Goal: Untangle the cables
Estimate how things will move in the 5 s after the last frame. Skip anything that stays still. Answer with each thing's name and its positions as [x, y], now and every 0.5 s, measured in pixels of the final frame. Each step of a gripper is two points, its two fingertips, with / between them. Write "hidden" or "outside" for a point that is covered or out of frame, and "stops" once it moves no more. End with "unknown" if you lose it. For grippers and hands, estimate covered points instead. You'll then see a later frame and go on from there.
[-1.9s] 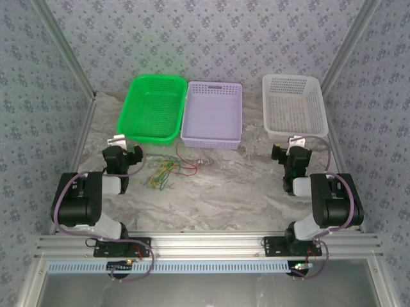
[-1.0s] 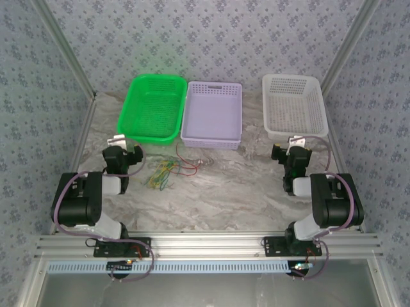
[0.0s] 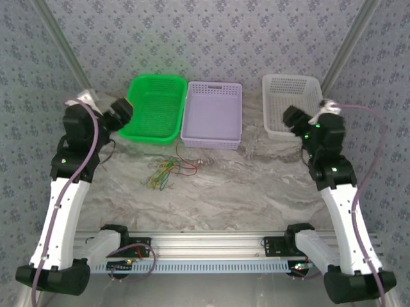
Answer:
red cable: [186, 165] [186, 165] [186, 165] [188, 166] [190, 166] [188, 166] [227, 164] [238, 166] [231, 171] [224, 176] [220, 177]
green cable: [168, 173] [168, 173] [168, 173] [173, 175] [179, 176] [177, 176] [177, 169] [179, 169] [181, 172] [182, 175] [184, 175]
green cable: [163, 173] [163, 173] [163, 173] [167, 171] [172, 170] [165, 168] [167, 162] [170, 163] [174, 168] [177, 173] [179, 175]
yellow cable: [160, 176] [160, 176] [161, 177] [167, 173] [174, 167] [165, 164] [166, 159] [168, 160] [172, 166] [175, 172] [178, 174]
yellow cable: [163, 174] [163, 174] [163, 174] [169, 171] [176, 166] [168, 164] [169, 161] [171, 163] [175, 168] [179, 174] [181, 176]
robot's left gripper: [110, 114]/[127, 103] [149, 178]/[166, 170] [159, 180]/[167, 179] [174, 175]/[175, 175] [178, 173]/[178, 173] [164, 177]/[165, 177] [172, 173]/[172, 173] [177, 169]/[177, 169] [174, 166]/[185, 161] [189, 163]/[200, 157] [193, 168]/[202, 164]
robot's right gripper: [290, 108]/[305, 117] [211, 169]/[227, 168] [203, 172]/[218, 172] [211, 167]/[226, 167] [205, 161]/[220, 163] [200, 159]/[208, 160] [229, 153]/[229, 153] [263, 147]/[264, 147] [247, 149]/[247, 149] [230, 155]/[230, 155] [226, 155]/[226, 155]

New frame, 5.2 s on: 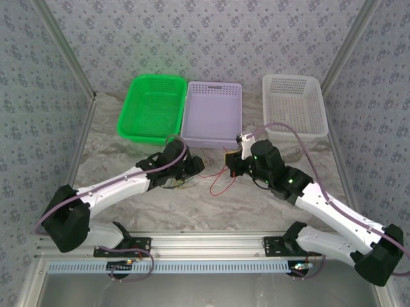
red cable: [220, 177] [220, 172] [224, 157] [224, 147] [232, 137] [253, 112] [268, 99] [277, 106] [283, 110] stops
green cable: [184, 174] [188, 169] stops
robot's left gripper: [196, 169]/[202, 165] [187, 166]/[188, 166] [169, 176]/[170, 176] [169, 177]/[169, 177] [171, 173]/[173, 169] [170, 170]/[178, 162] [168, 176]/[178, 171] [167, 180]/[178, 175] [165, 179]/[176, 173] [152, 180]/[162, 172] [164, 185]/[175, 179]
robot's right gripper: [225, 155]/[226, 155] [233, 151]/[233, 151] [264, 129]/[264, 129] [268, 112]/[269, 112] [259, 101]/[259, 101] [271, 82]/[271, 82] [310, 58]/[310, 58] [313, 62]/[313, 62] [295, 72]/[308, 80] [241, 110]/[255, 112] [196, 172]/[208, 173]

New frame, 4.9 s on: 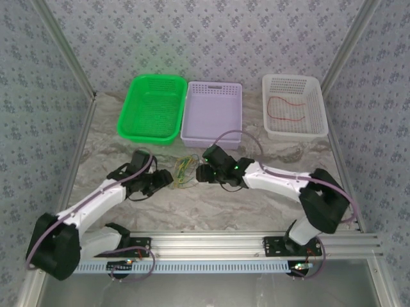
green cable: [190, 167] [190, 167] [189, 170] [194, 166] [203, 166] [194, 178] [189, 183] [186, 183] stops
green cable: [184, 171] [184, 171] [181, 170] [177, 164] [177, 167] [174, 189] stops
yellow cable: [181, 171] [181, 171] [177, 169] [170, 160] [167, 157] [161, 165] [161, 158] [160, 161] [158, 167] [158, 173] [158, 173]
yellow cable: [185, 173] [185, 173] [182, 173] [184, 168] [186, 166] [183, 173] [181, 173] [179, 175] [175, 178] stops
robot's left gripper: [160, 187]/[170, 180] [172, 178]/[180, 174] [178, 176]/[178, 176] [168, 166]/[169, 165] [170, 163]/[170, 163] [165, 171]/[165, 171] [162, 164]/[163, 164] [161, 166]/[162, 166] [154, 174]/[154, 174] stops
robot's right gripper: [200, 174]/[212, 174] [185, 157]/[196, 160] [190, 162]/[191, 162] [197, 155]/[197, 155] [205, 155]/[206, 155] [209, 166]/[217, 168] [206, 176]/[216, 180] [193, 174]/[204, 177] [206, 170]/[207, 170] [225, 147]/[227, 147] [187, 167]/[199, 159]

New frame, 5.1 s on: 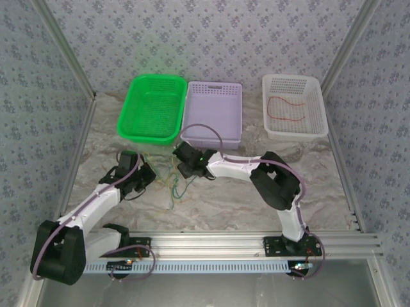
green cable: [185, 180] [183, 179] [210, 141] [234, 144] [223, 154] [213, 162] [213, 165] [211, 163] [216, 156] [205, 134] [179, 103]
yellow cable: [158, 173] [158, 171] [159, 169] [164, 166] [172, 166] stops
yellow cable: [173, 178] [171, 177] [170, 178] [176, 189] stops
robot's left gripper: [153, 175]/[153, 175] [153, 175]/[153, 175] [154, 176]/[155, 176] [158, 169]/[159, 168] [160, 154]/[169, 148] [199, 150]/[208, 148] [200, 151]/[209, 150] [201, 153]/[210, 153] [194, 151]/[194, 151] [193, 152]/[193, 152] [192, 149]/[192, 149]
robot's right gripper: [186, 168]/[197, 160] [194, 161]/[195, 161] [236, 127]/[237, 127] [265, 125]/[266, 125] [246, 132]/[247, 132] [232, 135]/[233, 134] [231, 135]/[232, 135] [231, 135]/[231, 135] [250, 137]/[251, 137] [259, 142]/[259, 142] [260, 140]/[260, 141]

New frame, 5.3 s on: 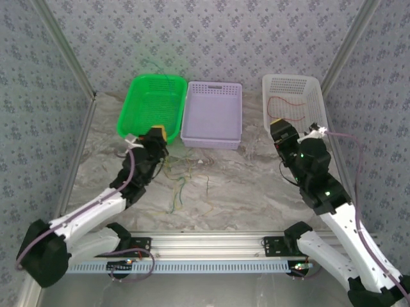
green cable: [164, 84] [149, 94] [167, 116] stops
green cable: [179, 193] [179, 193] [179, 193] [179, 193] [179, 193] [189, 180] [205, 158] [222, 137] [220, 139] [211, 150] [202, 166]
yellow cable: [172, 166] [172, 166] [172, 166] [171, 166] [170, 166] [165, 162] [157, 155] [148, 148] [155, 149] [163, 151] [170, 152]
yellow cable: [179, 188] [179, 188] [179, 188] [179, 188] [179, 188] [190, 177] [209, 158] [228, 139] [221, 144] [213, 154] [205, 165]
robot's left gripper: [162, 127]/[162, 126] [133, 118]/[133, 118] [147, 124]/[144, 114] [138, 111]/[137, 88] [161, 181]/[169, 174] [164, 195]/[177, 187] [170, 182]/[170, 182] [138, 142]/[139, 141] [153, 142]/[153, 142] [163, 140]/[163, 139] [169, 143]/[169, 143]
robot's right gripper: [274, 121]/[277, 130] [262, 135]/[269, 140] [260, 137]/[269, 140] [231, 151]/[242, 152] [199, 180]/[208, 179] [186, 168]/[197, 166] [202, 166]/[202, 166] [255, 140]/[256, 140] [245, 147]/[245, 147] [240, 171]/[241, 171] [244, 168]/[245, 168]

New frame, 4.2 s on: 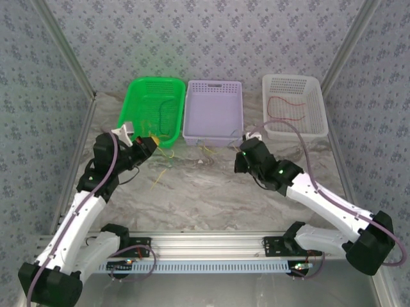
green cable: [217, 142] [207, 158] [204, 163] [210, 156] [216, 148] [214, 153] [211, 160] [209, 179] stops
yellow cable: [160, 150] [166, 151] [171, 156] [174, 165] [178, 173] [179, 176] [179, 178] [180, 182] stops
yellow cable: [217, 148] [209, 159] [207, 163] [212, 159] [216, 154] [214, 159] [210, 165] [210, 182] stops
robot's left gripper: [157, 141]/[157, 141] [167, 141]/[167, 141] [170, 149]/[171, 149] [181, 172]/[182, 172] [176, 158]/[188, 156] [179, 155]/[192, 158] [180, 159]/[192, 162] [183, 171]/[194, 173] [186, 175]/[196, 178] [193, 175]/[202, 178] [189, 170]/[199, 174]
robot's right gripper: [240, 156]/[241, 156] [242, 171]/[243, 171] [249, 162]/[250, 162] [259, 151]/[260, 151] [257, 154]/[257, 154] [247, 159]/[248, 159] [241, 165]/[242, 165] [240, 173]/[241, 173] [239, 174]/[239, 174] [238, 175]/[239, 175] [241, 178]/[242, 178]

